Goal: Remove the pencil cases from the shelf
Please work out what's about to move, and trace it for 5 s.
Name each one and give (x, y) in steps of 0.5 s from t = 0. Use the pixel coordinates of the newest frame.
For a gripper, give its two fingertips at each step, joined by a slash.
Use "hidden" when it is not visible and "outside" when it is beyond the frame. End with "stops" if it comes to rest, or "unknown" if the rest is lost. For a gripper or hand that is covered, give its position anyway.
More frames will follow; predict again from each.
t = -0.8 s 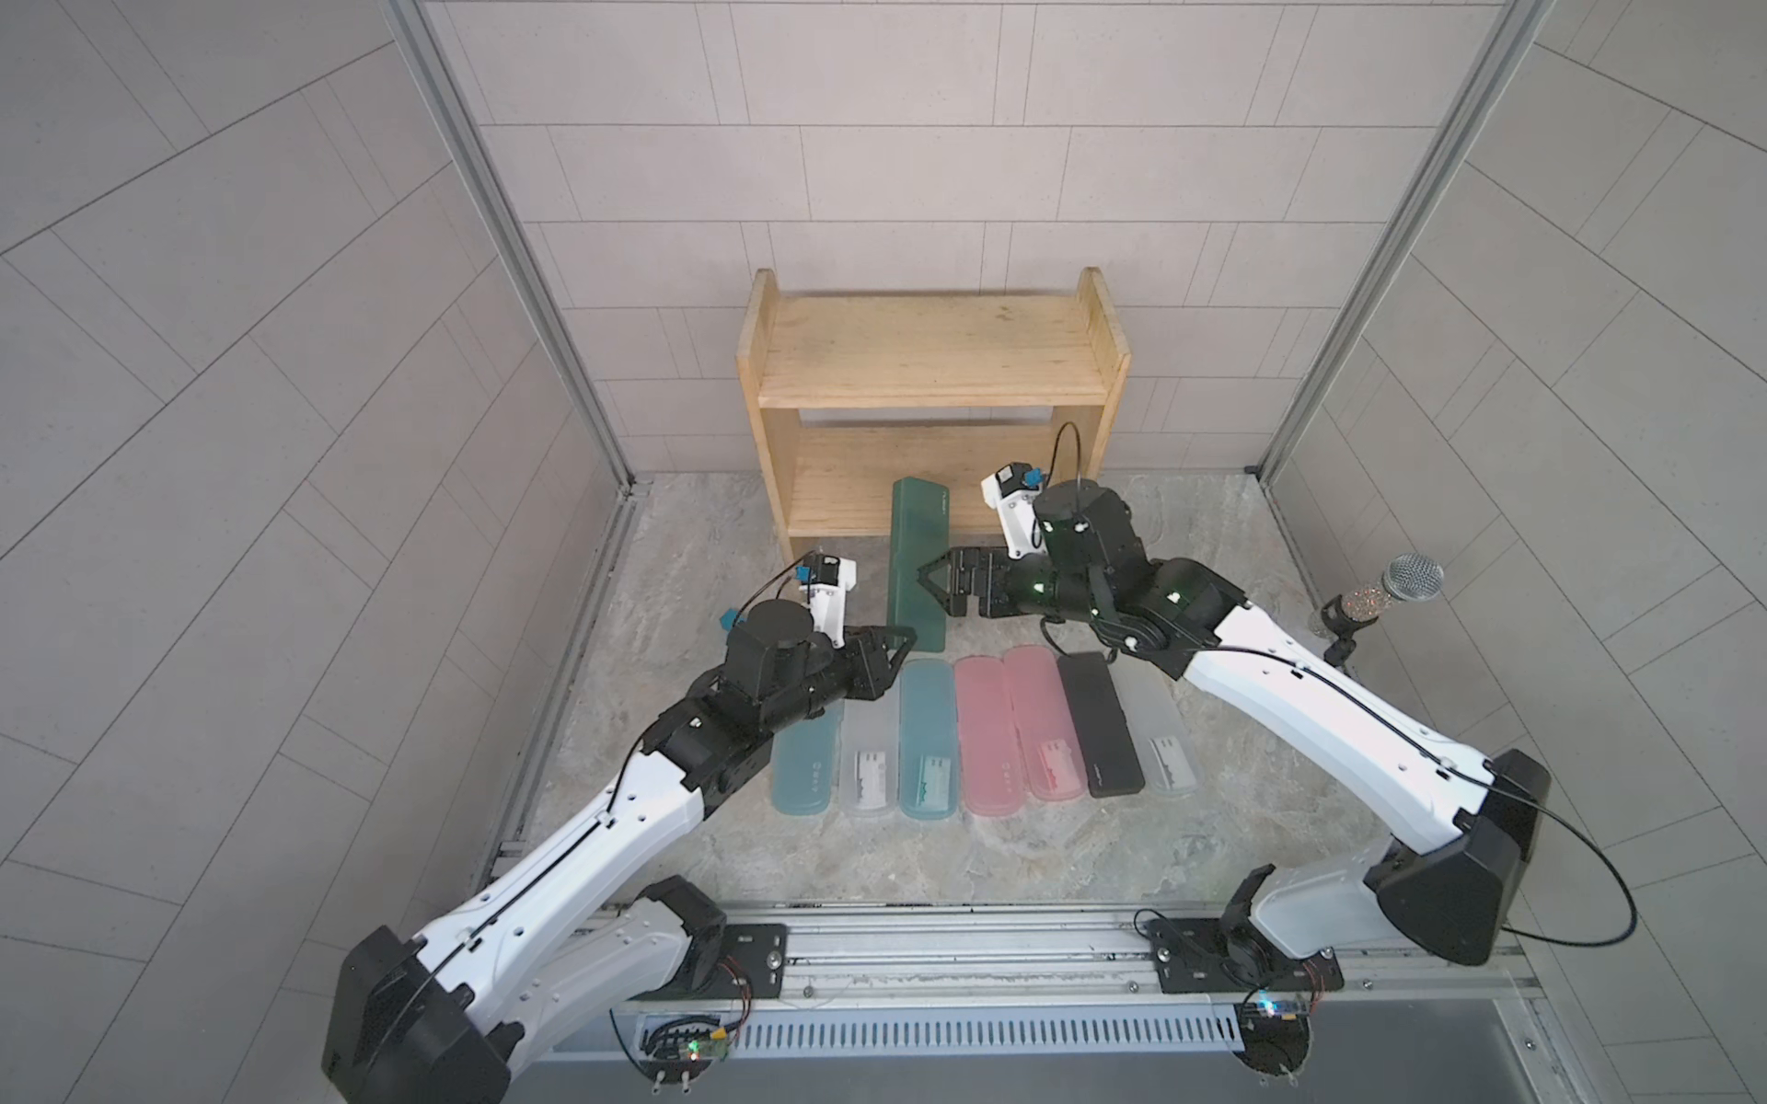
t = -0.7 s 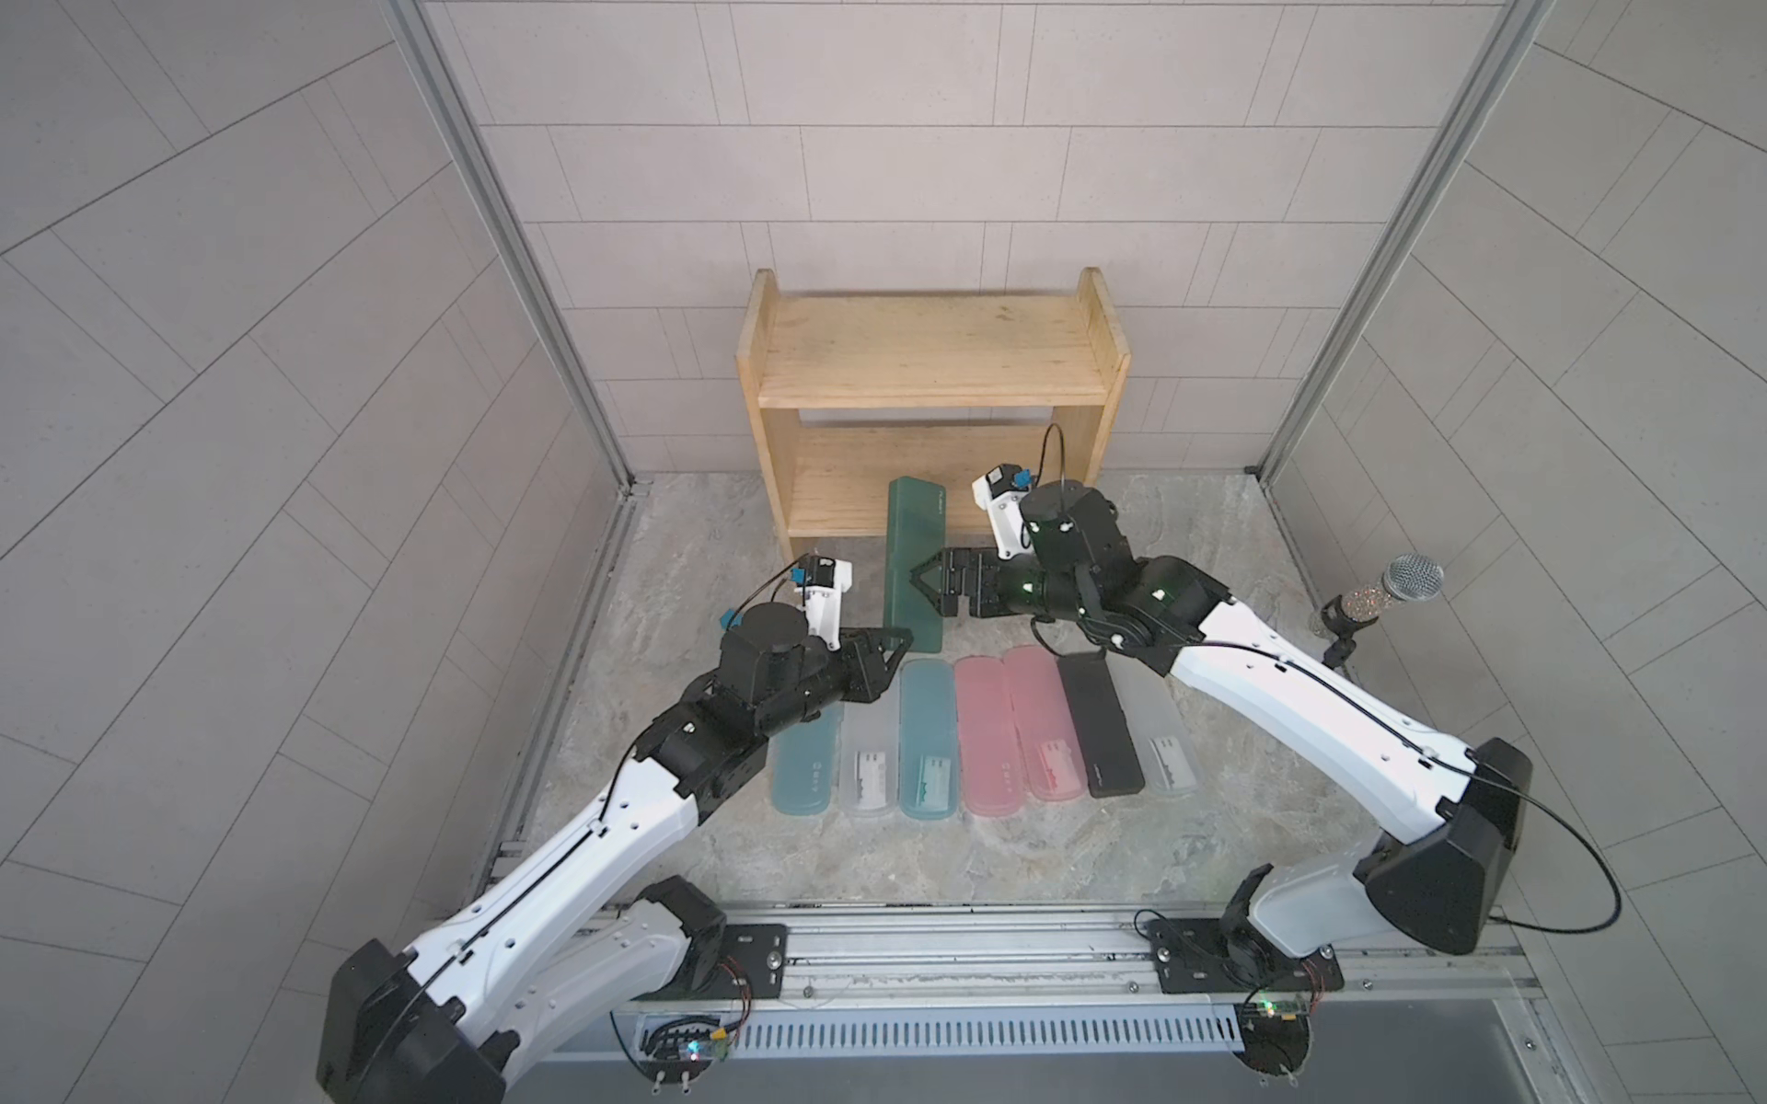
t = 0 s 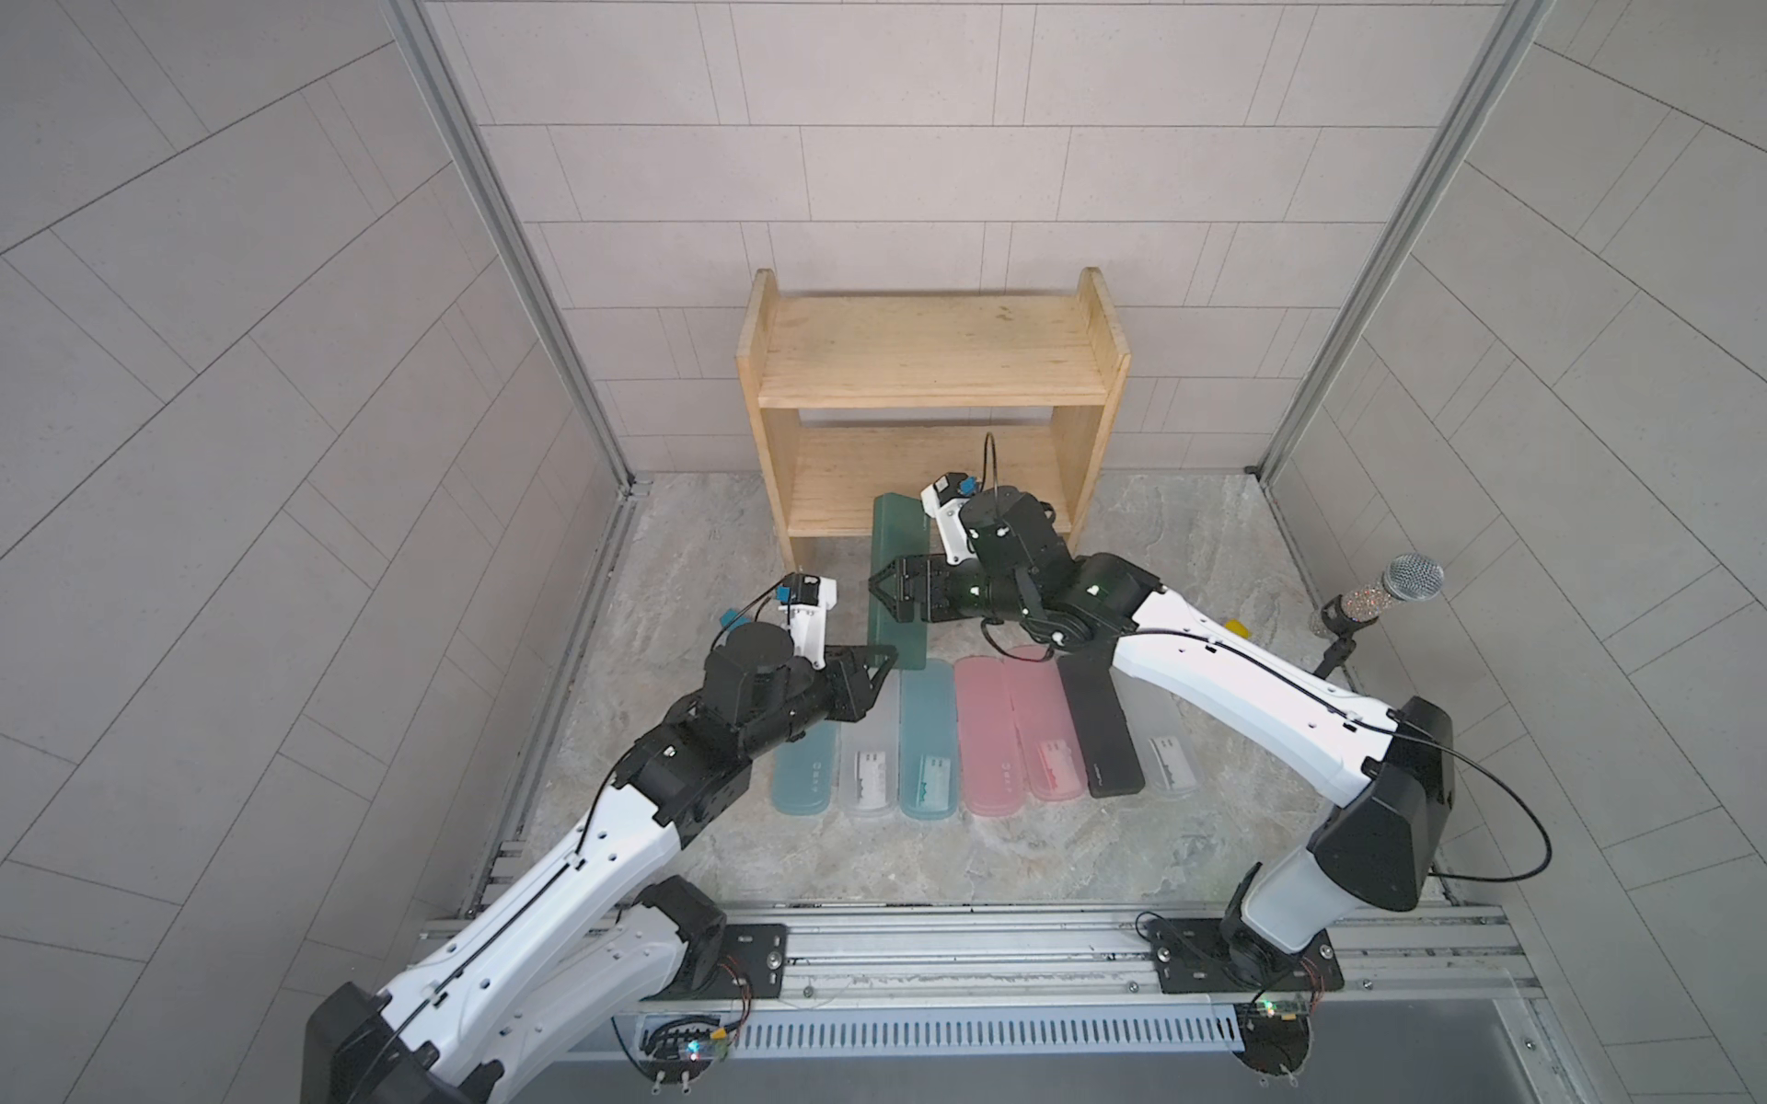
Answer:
dark green pencil case: (897, 582) (896, 586) (901, 591) (903, 591) (944, 607) (933, 635) (776, 723) (756, 719) stops
left gripper: (894, 649)/(889, 665) (892, 652)/(887, 668) (895, 657)/(889, 672) (900, 660)/(892, 676) (906, 649)/(894, 679) (806, 602)/(806, 640) (726, 588)/(732, 629) (726, 606)/(732, 651) (728, 618)/(733, 663) stops
right gripper: (867, 582)/(883, 607) (866, 585)/(880, 608) (865, 593)/(878, 609) (870, 591)/(878, 604) (908, 607)/(917, 621) (897, 632)/(906, 646) (740, 720)/(748, 731) (722, 718)/(730, 729) stops

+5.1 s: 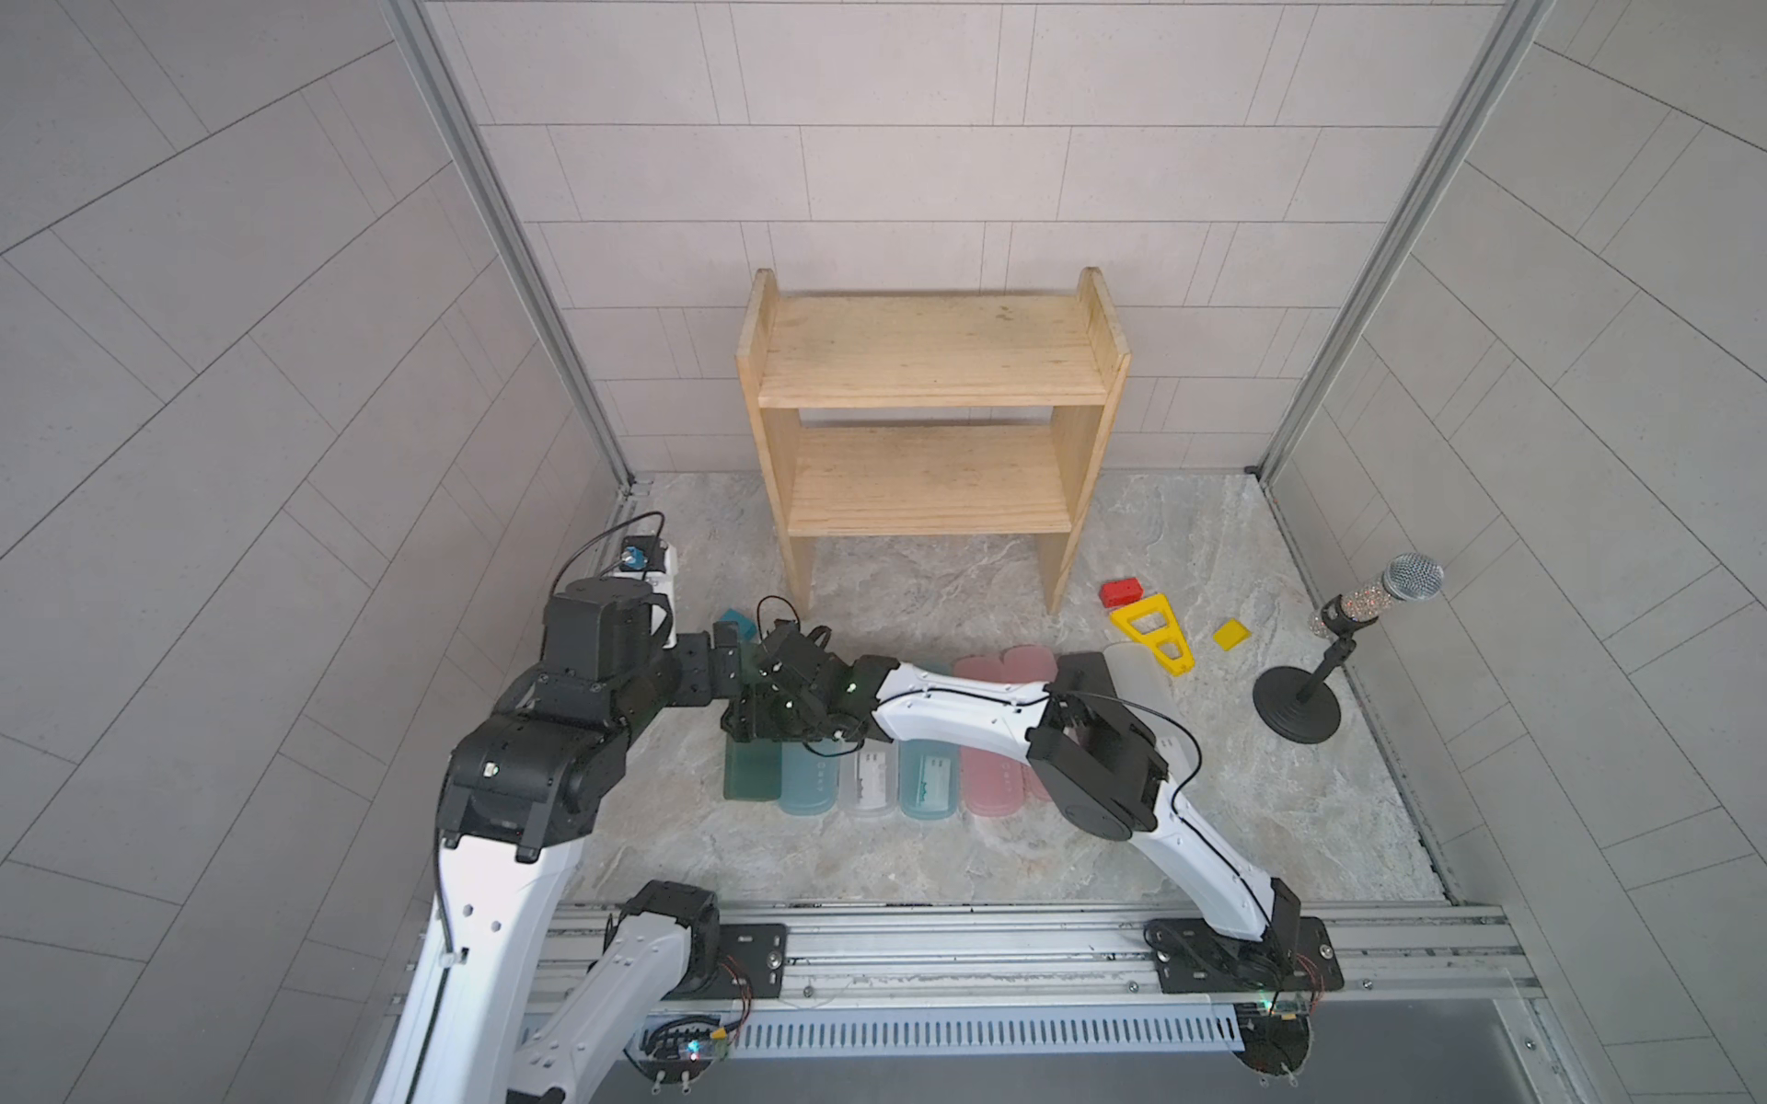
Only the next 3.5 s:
left gripper: (732, 627)/(737, 668) (732, 621)/(737, 668) (726, 615)/(734, 662) (728, 586)/(743, 632) (712, 590)/(732, 631) (704, 590)/(725, 628) (718, 602)/(735, 638) (736, 626)/(750, 660)
right gripper: (721, 720)/(726, 731) (721, 718)/(729, 729) (748, 693)/(762, 712) (945, 612)/(959, 644) (1145, 584)/(1144, 620) (1177, 569)/(1168, 607) (1179, 569)/(1170, 605) (1161, 608)/(1157, 642)

